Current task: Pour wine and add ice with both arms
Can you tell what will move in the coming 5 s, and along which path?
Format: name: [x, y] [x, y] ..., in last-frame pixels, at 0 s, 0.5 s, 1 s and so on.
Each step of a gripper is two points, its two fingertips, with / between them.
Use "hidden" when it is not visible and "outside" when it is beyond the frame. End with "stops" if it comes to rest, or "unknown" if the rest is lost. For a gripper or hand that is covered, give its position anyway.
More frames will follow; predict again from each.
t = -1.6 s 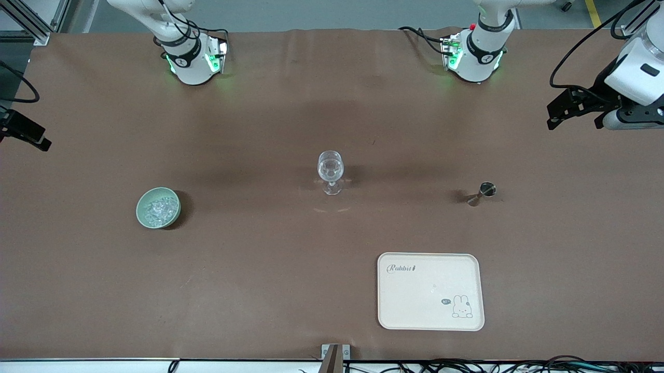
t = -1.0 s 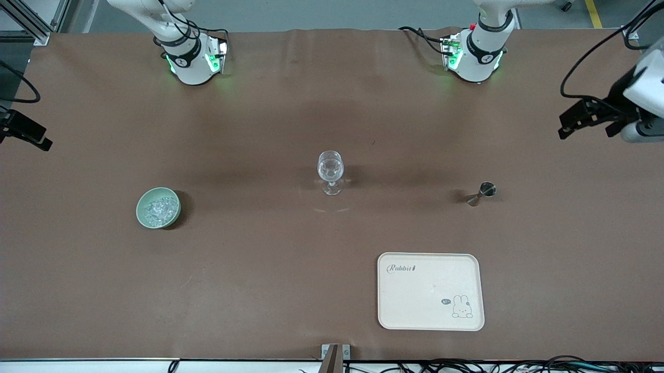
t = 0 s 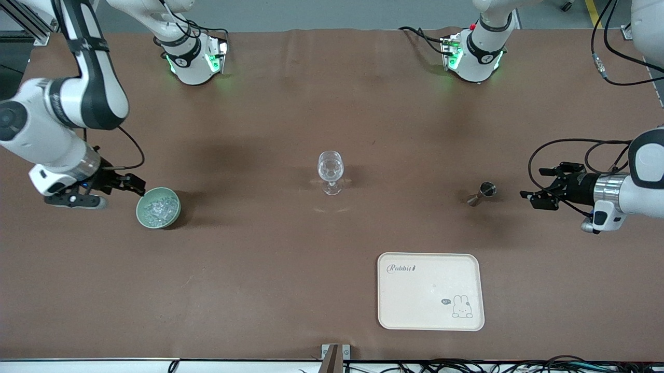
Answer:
metal jigger: [482, 194] [482, 194] [482, 194] [482, 194] [482, 194] [481, 194] [480, 194] [477, 193] [458, 190] [439, 187] [417, 183]
robot's left gripper: [522, 194]/[539, 173] [511, 205]/[520, 183] [495, 210]/[500, 190] [485, 209]/[489, 190] [476, 205]/[481, 188] [475, 202]/[479, 190] [475, 200]/[477, 190] [473, 198]/[475, 193] [464, 200]/[465, 194] [446, 202]/[448, 197] [411, 189]/[413, 183]
robot's right gripper: [110, 191]/[141, 193] [132, 205]/[161, 204] [145, 207]/[165, 206] [149, 206]/[165, 205] [149, 207]/[164, 206] [149, 208]/[163, 207] [152, 208]/[162, 208] [149, 207]/[157, 207] [98, 193]/[107, 193] [35, 150]/[46, 151] [14, 130]/[26, 131]

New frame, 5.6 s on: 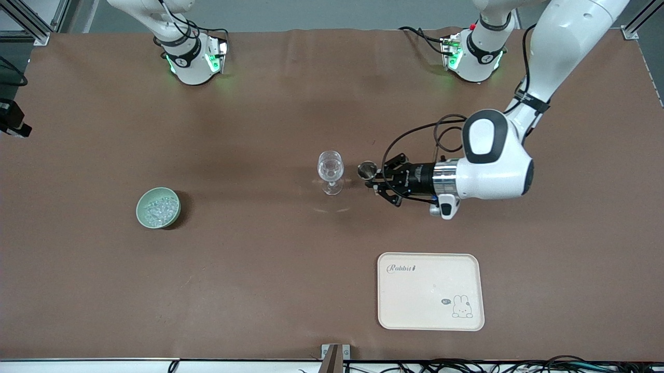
metal jigger: [368, 174] [358, 169] [347, 163] [346, 162] [344, 161] [343, 160] [343, 161] [350, 167] [392, 208] [430, 245] [453, 267]
robot's left gripper: [367, 184]/[368, 177] [355, 177]/[357, 171] [348, 170]/[350, 164] [348, 170]/[350, 163] [348, 169]/[350, 163] [349, 170]/[351, 163] [349, 171]/[351, 164] [346, 170]/[347, 163] [389, 216]/[390, 208] [448, 263]/[446, 255] [471, 286]/[468, 279]
robot's right gripper: [16, 131]/[28, 133] [17, 131]/[29, 132] [18, 131]/[30, 132] [18, 131]/[30, 132] [18, 131]/[30, 132] [18, 131]/[30, 132] [18, 131]/[30, 132] [25, 128]/[37, 129] [121, 121]/[133, 123] [251, 139]/[260, 141] [316, 142]/[324, 145]

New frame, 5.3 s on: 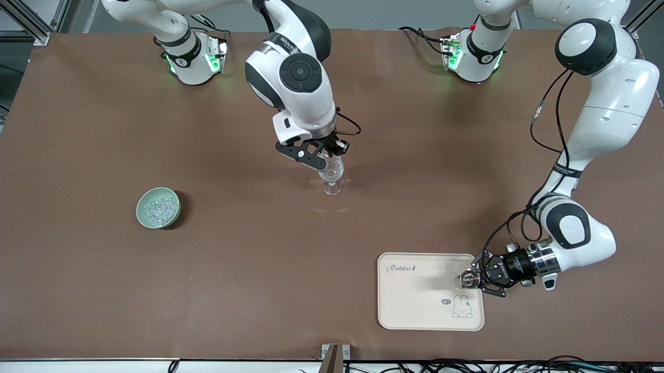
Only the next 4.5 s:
robot's left gripper: [463, 287]/[461, 280] [457, 285]/[455, 278] [457, 286]/[452, 275] [467, 291]/[456, 262] [478, 271]/[475, 243] [502, 261]/[507, 233] [549, 232]/[569, 210] [592, 194]/[635, 185] [582, 152]/[626, 148] [559, 127]/[602, 124]
robot's right gripper: [323, 150]/[331, 153] [322, 155]/[330, 159] [324, 158]/[332, 161] [324, 158]/[333, 161] [317, 154]/[340, 163] [267, 148]/[300, 162] [132, 141]/[171, 158] [19, 140]/[65, 152] outside/[37, 139] outside/[38, 140]

